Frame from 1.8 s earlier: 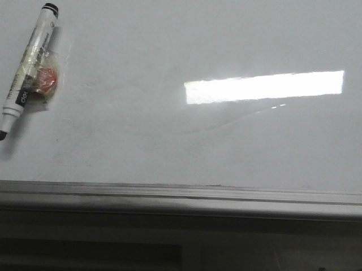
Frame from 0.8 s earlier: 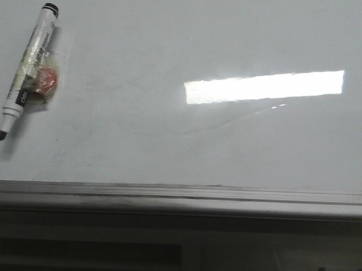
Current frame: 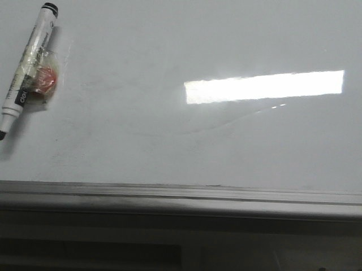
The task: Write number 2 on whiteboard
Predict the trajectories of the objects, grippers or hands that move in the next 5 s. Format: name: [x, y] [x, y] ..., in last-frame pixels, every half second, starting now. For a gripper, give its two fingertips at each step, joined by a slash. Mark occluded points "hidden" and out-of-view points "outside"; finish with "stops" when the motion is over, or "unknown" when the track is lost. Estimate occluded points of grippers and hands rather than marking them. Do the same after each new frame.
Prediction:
white marker with taped red magnet: [31, 72] [31, 72] [31, 72] [31, 72] [31, 72] [31, 68] [43, 51] [73, 35] [89, 35] [99, 30] [105, 21]
left gripper: outside outside outside outside [16, 79]/[9, 82] [33, 97]/[21, 91] [39, 89]/[27, 78] [66, 84]/[51, 62] [73, 94]/[58, 65] outside outside

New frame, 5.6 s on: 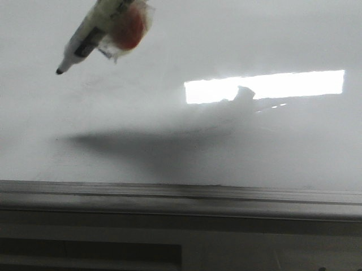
white marker with taped red magnet: [113, 11] [164, 0] [163, 10] [175, 47] [192, 67] [239, 59] [144, 50] [103, 38] [77, 29] [27, 54] [42, 83]
left gripper: outside outside outside outside outside outside outside outside [74, 93]/[50, 60] [41, 94]/[25, 88] [56, 117]/[15, 48]
right gripper: outside outside outside [189, 11]/[210, 12] [198, 27]/[222, 28] [259, 16]/[283, 14] [155, 6]/[180, 0] outside outside outside outside

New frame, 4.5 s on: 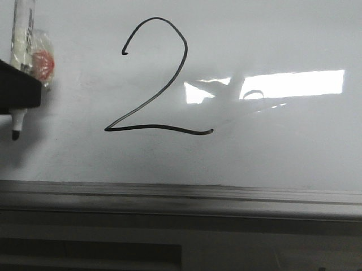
white marker with taped red magnet: [27, 54] [42, 83] [40, 85] stops
left gripper: [41, 94]/[25, 88] [56, 117]/[15, 48] [75, 102]/[16, 29] outside outside outside outside outside outside outside outside

